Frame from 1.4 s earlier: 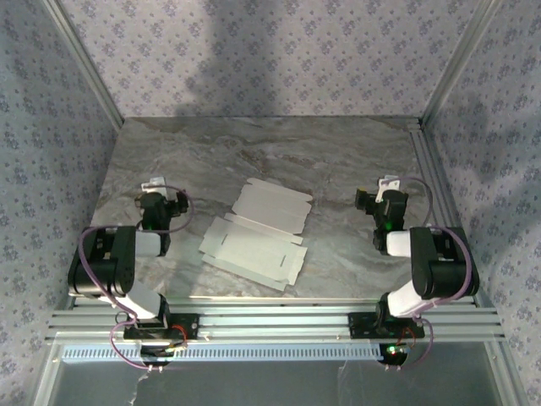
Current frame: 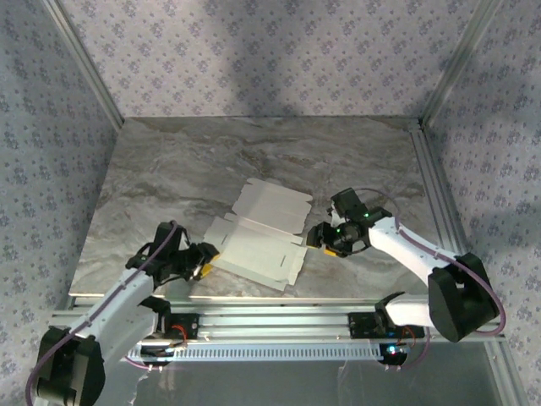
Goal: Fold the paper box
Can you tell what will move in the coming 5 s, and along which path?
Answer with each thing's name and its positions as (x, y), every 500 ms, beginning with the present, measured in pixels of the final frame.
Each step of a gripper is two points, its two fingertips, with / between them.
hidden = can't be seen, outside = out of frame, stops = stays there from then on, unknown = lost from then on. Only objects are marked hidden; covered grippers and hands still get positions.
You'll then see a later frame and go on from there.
white cardboard box blank: (260, 234) (260, 234) (260, 234) (262, 231) (272, 221) (273, 218) (273, 218) (272, 216) (270, 211) (275, 167) (278, 171)
robot's left gripper: (211, 267)/(218, 256) (224, 255)/(232, 243) (230, 274)/(241, 261) (234, 276)/(244, 265) (244, 229)/(244, 229) (228, 205)/(228, 205) (241, 231)/(241, 231) (241, 231)/(241, 230) (233, 234)/(237, 229) (234, 213)/(239, 192) (250, 201)/(252, 191)
robot's right gripper: (309, 245)/(324, 251) (306, 238)/(320, 245) (309, 236)/(323, 244) (311, 235)/(324, 242) (315, 235)/(327, 242) (319, 191)/(334, 197) (311, 234)/(323, 243) (306, 237)/(314, 244) (304, 235)/(304, 235) (295, 181)/(295, 181) (296, 186)/(296, 186)

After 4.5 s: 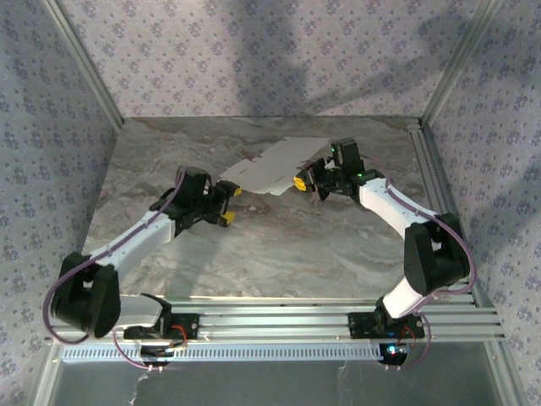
white cardboard box blank: (275, 167) (278, 171) (273, 169) (279, 179) (289, 189) (294, 202) (303, 210) (309, 211) stops
robot's left gripper: (234, 213)/(239, 193) (250, 201)/(252, 191) (244, 162)/(244, 162) (254, 163)/(254, 163) (268, 158)/(268, 158) (270, 162)/(272, 165) (228, 148)/(243, 145) (266, 170)/(272, 161) (270, 180)/(277, 170) (274, 186)/(282, 176) (275, 187)/(281, 178)
robot's right gripper: (295, 181)/(295, 181) (296, 185)/(296, 185) (314, 165)/(326, 181) (313, 127)/(323, 147) (294, 137)/(298, 153) (297, 149)/(297, 149) (321, 165)/(321, 165) (327, 171)/(327, 171) stops

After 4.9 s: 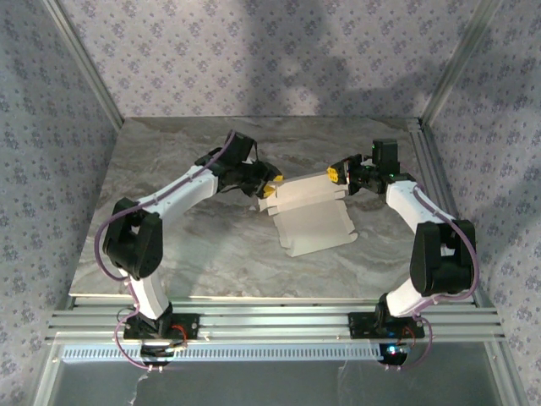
white cardboard box blank: (309, 212) (308, 211) (307, 211) (307, 211) (307, 211) (308, 201) (307, 185) (309, 186) (312, 186) (311, 188) (309, 193)
robot's left gripper: (274, 190)/(280, 180) (279, 181)/(280, 180) (279, 180)/(279, 180) (279, 178)/(279, 178) (274, 180)/(277, 174) (238, 211)/(241, 207) (248, 189)/(250, 185) (269, 176)/(270, 172) (276, 175)/(276, 172) (276, 186)/(277, 183) (270, 199)/(272, 196)
robot's right gripper: (328, 171)/(328, 171) (328, 171)/(328, 171) (324, 169)/(326, 179) (307, 171)/(308, 177) (305, 172)/(305, 173) (311, 165)/(311, 165) (319, 144)/(319, 144) (322, 145)/(321, 145) (321, 146)/(321, 146) (322, 145)/(322, 145) (319, 163)/(319, 163)

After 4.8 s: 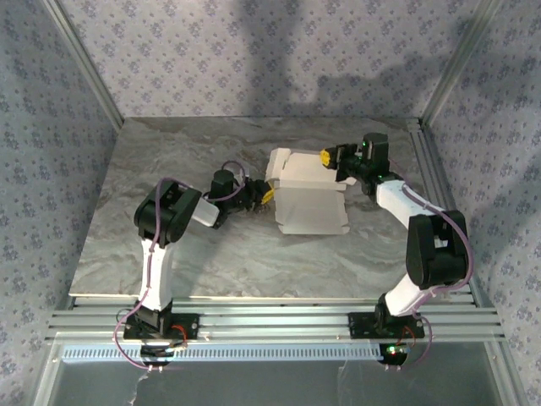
white cardboard box blank: (310, 190) (308, 196) (307, 200) (312, 204) (319, 210) (319, 211) (320, 211) (321, 212) (323, 215) stops
robot's left gripper: (274, 192)/(275, 188) (268, 199)/(270, 195) (271, 200)/(273, 195) (267, 204)/(271, 197) (262, 199)/(266, 196) (276, 218)/(286, 213) (275, 215)/(287, 212) (281, 213)/(288, 212) (282, 207)/(288, 206) (278, 216)/(289, 214) (285, 217)/(290, 216)
robot's right gripper: (321, 154)/(321, 154) (317, 163)/(317, 164) (319, 163)/(319, 163) (320, 163)/(320, 163) (319, 169)/(319, 169) stops

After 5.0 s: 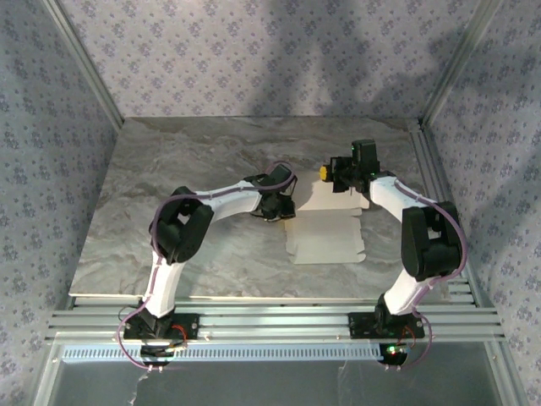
robot's left gripper: (286, 217)/(290, 216) (291, 214)/(291, 214) (294, 216)/(306, 218) (248, 170)/(253, 165) (270, 189)/(274, 188) (280, 195)/(284, 196) (286, 196)/(291, 198) (288, 199)/(294, 201) (288, 195)/(295, 199) stops

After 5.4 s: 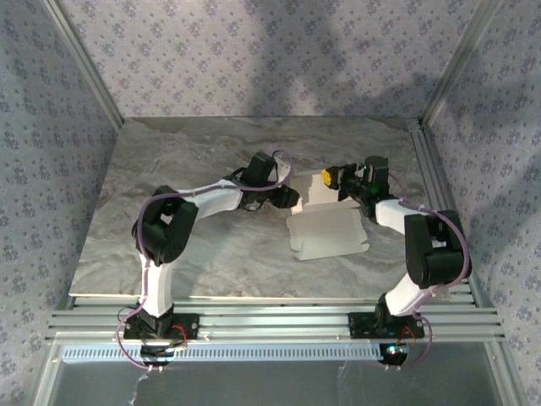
robot's left gripper: (288, 195)/(297, 199) (285, 197)/(294, 201) (283, 194)/(292, 198) (288, 196)/(297, 200) (293, 200)/(302, 204) (296, 199)/(305, 203) (296, 199)/(305, 203) (298, 197)/(306, 201) (298, 195)/(302, 197) stops
robot's right gripper: (322, 172)/(322, 173) (327, 176)/(327, 176) (328, 170)/(328, 171) (331, 177)/(331, 177) stops

